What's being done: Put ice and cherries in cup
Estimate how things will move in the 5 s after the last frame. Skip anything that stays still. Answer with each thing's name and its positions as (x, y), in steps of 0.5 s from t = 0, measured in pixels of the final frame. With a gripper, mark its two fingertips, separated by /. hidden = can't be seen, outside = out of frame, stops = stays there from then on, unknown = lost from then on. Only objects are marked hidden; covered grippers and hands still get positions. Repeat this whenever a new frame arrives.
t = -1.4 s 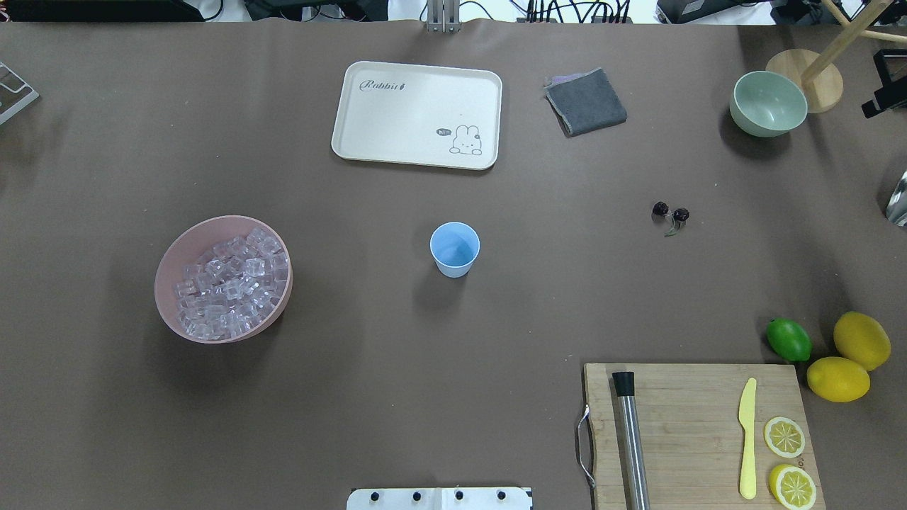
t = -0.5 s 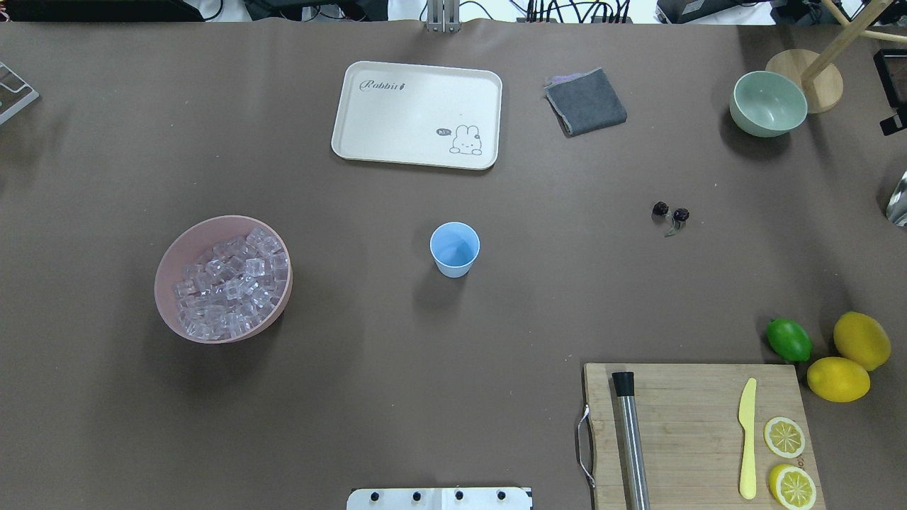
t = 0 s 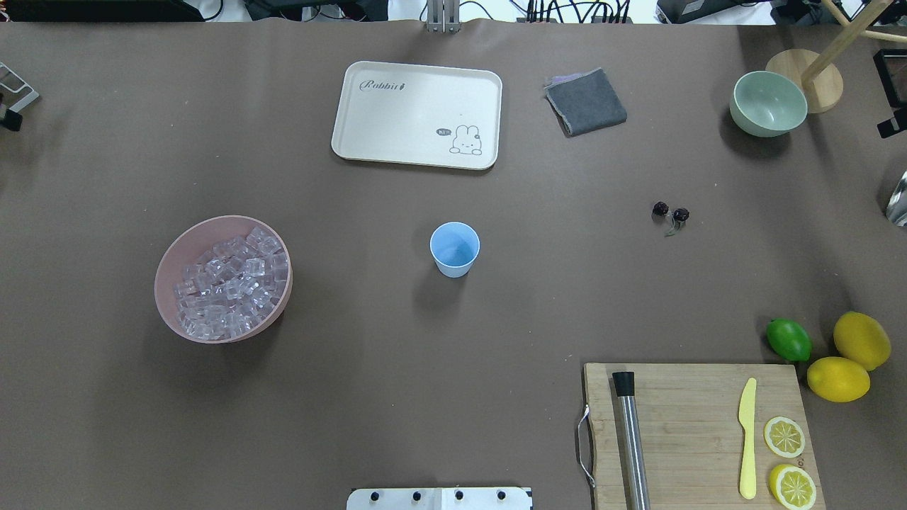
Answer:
clear ice cube: (255, 266) (255, 266) (255, 266) (255, 266) (255, 266) hidden hidden hidden (255, 266) (254, 267) (252, 246)
robot's left gripper: outside/(15, 124) (80, 159)/(134, 165) (182, 208)/(236, 219) (195, 240)/(249, 248) (197, 255)/(250, 262) (209, 264)/(262, 270) (209, 265)/(260, 271) (220, 269)/(263, 274) (232, 273)/(261, 277) (243, 274)/(255, 276) (248, 243)/(260, 245)
robot's right gripper: (879, 136)/outside (880, 136)/outside (878, 133)/outside (879, 136)/outside (880, 141)/outside (885, 144)/outside (884, 145)/outside (888, 151)/outside stops

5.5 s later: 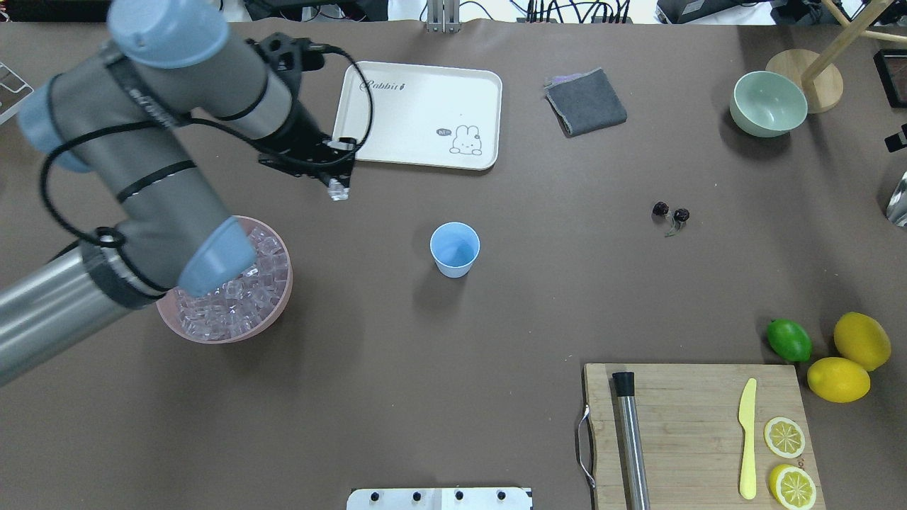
clear ice cube: (337, 191) (435, 191) (450, 212) (453, 241) (447, 255) stops
robot's left gripper: (327, 184)/(340, 184) (432, 179)/(445, 179) (449, 210)/(462, 210) (447, 220)/(461, 220) (421, 210)/(474, 209) (333, 203)/(386, 200) (255, 232)/(307, 229) (236, 242)/(284, 239) (219, 243)/(267, 238) (218, 257)/(261, 253) (226, 265)/(263, 261)

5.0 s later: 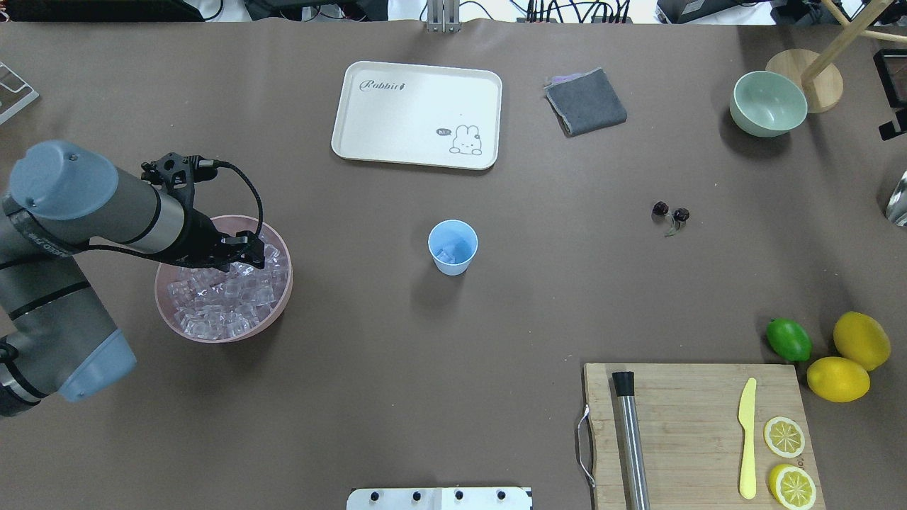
clear ice cube: (242, 268) (243, 266) (291, 235) (381, 204) (434, 228) (450, 247) stops
robot's left gripper: (227, 265)/(262, 262) (238, 265)/(256, 263) (254, 236)/(272, 234) (377, 201)/(397, 198) (429, 222)/(449, 220) (436, 241)/(458, 240) (402, 228)/(452, 224) (255, 234)/(309, 228) (185, 263)/(238, 256) (198, 270)/(247, 263) (216, 283)/(261, 278)

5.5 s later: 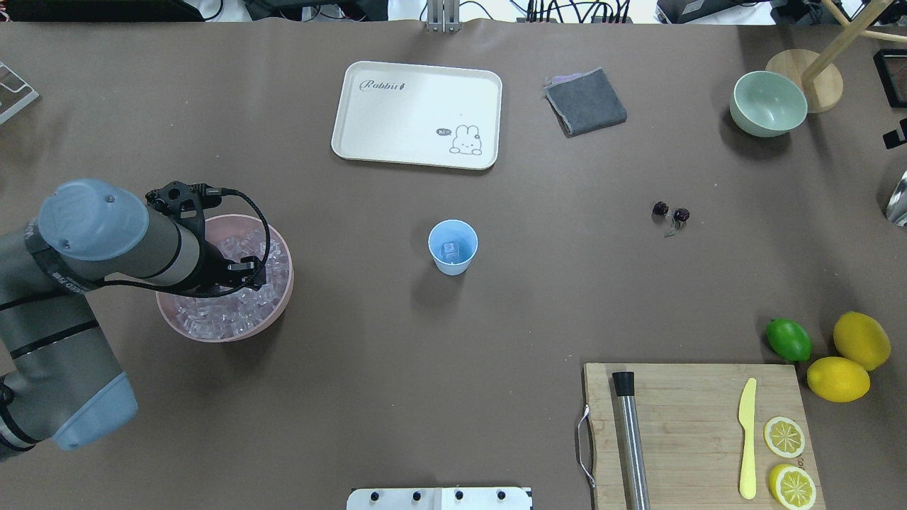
clear ice cube: (249, 285) (251, 272) (252, 260) (254, 248) (323, 236) (393, 225) (445, 220) (451, 232) (456, 244) (461, 252) (461, 252)
robot's left gripper: (219, 289)/(258, 284) (226, 292)/(255, 288) (241, 287)/(254, 286) (240, 253)/(254, 252) (309, 191)/(324, 191) (399, 193)/(413, 192) (442, 224)/(456, 223) (442, 229)/(462, 228) (384, 199)/(441, 192) (260, 165)/(317, 159) (138, 138)/(197, 137)
robot's right gripper: (885, 146)/outside (885, 147)/outside (883, 144)/outside (883, 143)/outside (881, 144)/outside (881, 145)/outside (880, 144)/outside (881, 145)/outside (842, 144)/(892, 139) (737, 174)/(785, 173) (656, 224)/(703, 222)

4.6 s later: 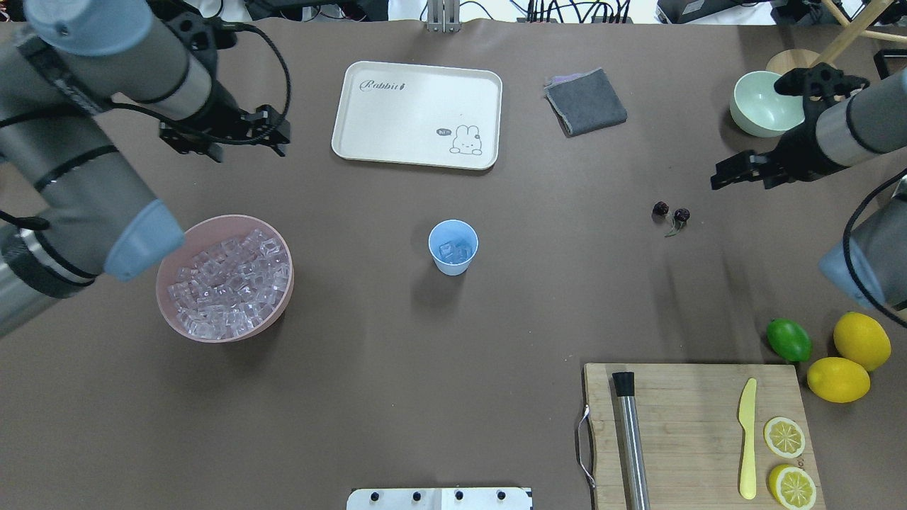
pair of dark cherries: (670, 214) (670, 214) (670, 214) (670, 214) (670, 214) (670, 214) (667, 214) (663, 214) (659, 215) (644, 209) (600, 180)
robot's left gripper: (220, 155)/(278, 151) (128, 137)/(187, 136) (120, 135)/(179, 135) (119, 135)/(178, 135) (119, 135)/(178, 136) (120, 136)/(179, 136) (122, 134)/(181, 134) (120, 134)/(180, 134) (116, 135)/(176, 135) stops
robot's right gripper: (708, 188)/(756, 188) (644, 229)/(691, 227) (634, 224)/(681, 221) (638, 217)/(685, 215) (645, 215)/(687, 212) (648, 211)/(686, 208) (649, 208)/(678, 206) (653, 204)/(668, 203) (656, 201)/(660, 200) (651, 186)/(655, 186) (605, 154)/(608, 154)

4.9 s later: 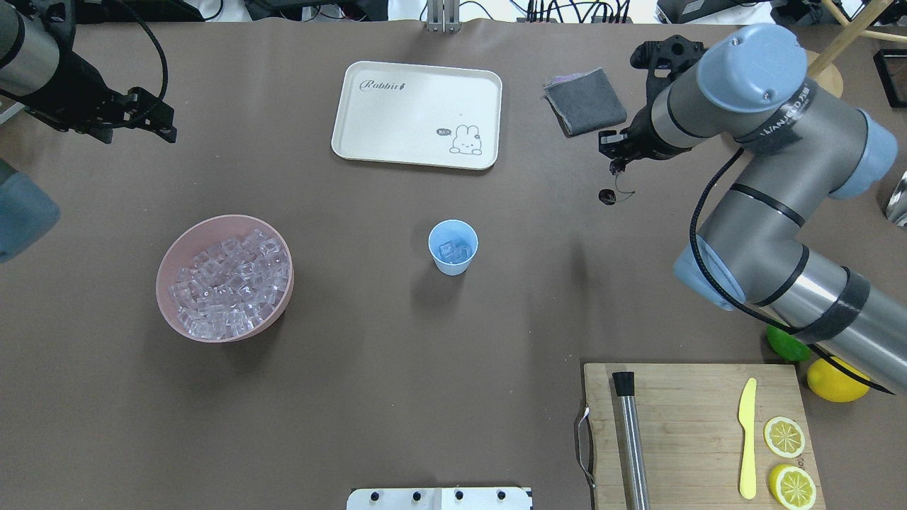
pair of dark cherries: (612, 184) (547, 168) (485, 178) (452, 221) (450, 235) (447, 238) stops
robot's left gripper: (111, 137)/(171, 137) (110, 138)/(170, 138) (101, 146)/(161, 147) (97, 151)/(157, 152) (95, 156)/(154, 157) (95, 157)/(153, 157) (95, 157)/(153, 157) (95, 157)/(154, 157) (92, 155)/(151, 156) (10, 132)/(71, 137) outside
robot's right gripper: (616, 159)/(619, 159) (551, 140)/(555, 140) (492, 151)/(496, 152) (461, 192)/(464, 192) (455, 209)/(458, 210) (450, 208)/(453, 208) (452, 205)/(455, 205) (446, 200)/(464, 202) (438, 176)/(490, 185) (586, 97)/(641, 105) (810, 93)/(860, 88)

